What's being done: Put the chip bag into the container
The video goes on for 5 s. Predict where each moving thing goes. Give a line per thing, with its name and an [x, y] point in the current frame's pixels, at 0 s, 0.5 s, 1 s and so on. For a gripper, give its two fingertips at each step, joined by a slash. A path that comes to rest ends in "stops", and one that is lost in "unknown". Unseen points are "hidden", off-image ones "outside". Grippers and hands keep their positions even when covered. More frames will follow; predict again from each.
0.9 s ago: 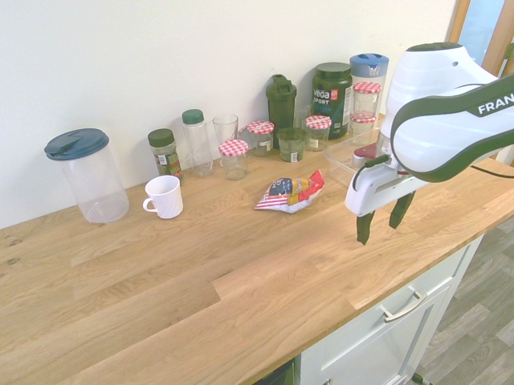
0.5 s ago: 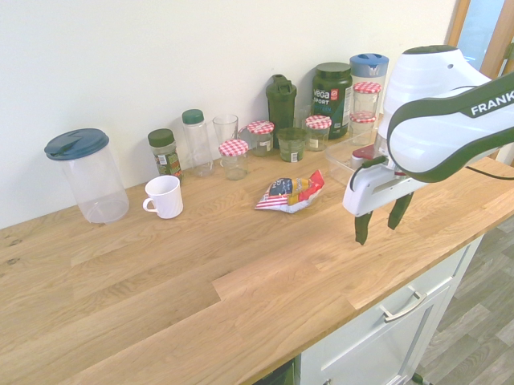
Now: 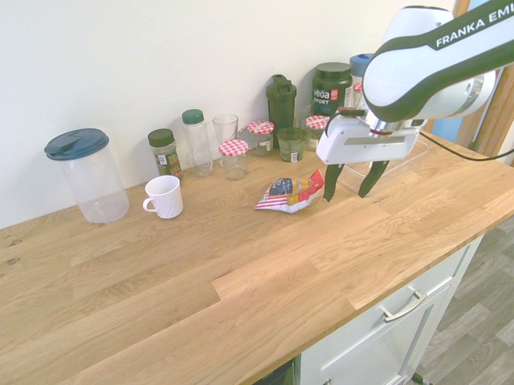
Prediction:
chip bag: [291, 194] [291, 194] [291, 194] [291, 194] [291, 193] [286, 193] [287, 191] [300, 163] [335, 149] [374, 140] [397, 137]
robot gripper: [328, 201]/[361, 197] [306, 199]/[340, 197] [300, 199]/[333, 198] [297, 200]/[331, 199] [306, 197]/[329, 196] [306, 196]/[317, 195] [309, 192]/[314, 191] [322, 160]/[326, 159] [357, 144]/[361, 143] [398, 134]/[401, 133] [420, 131]/[423, 131]

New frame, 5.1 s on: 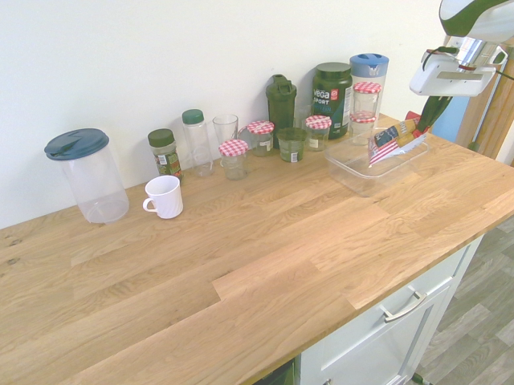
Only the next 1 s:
chip bag: [396, 140] [393, 147] [394, 154]
robot gripper: [418, 134]/[421, 133] [414, 140]/[417, 139] [413, 146]/[416, 145]

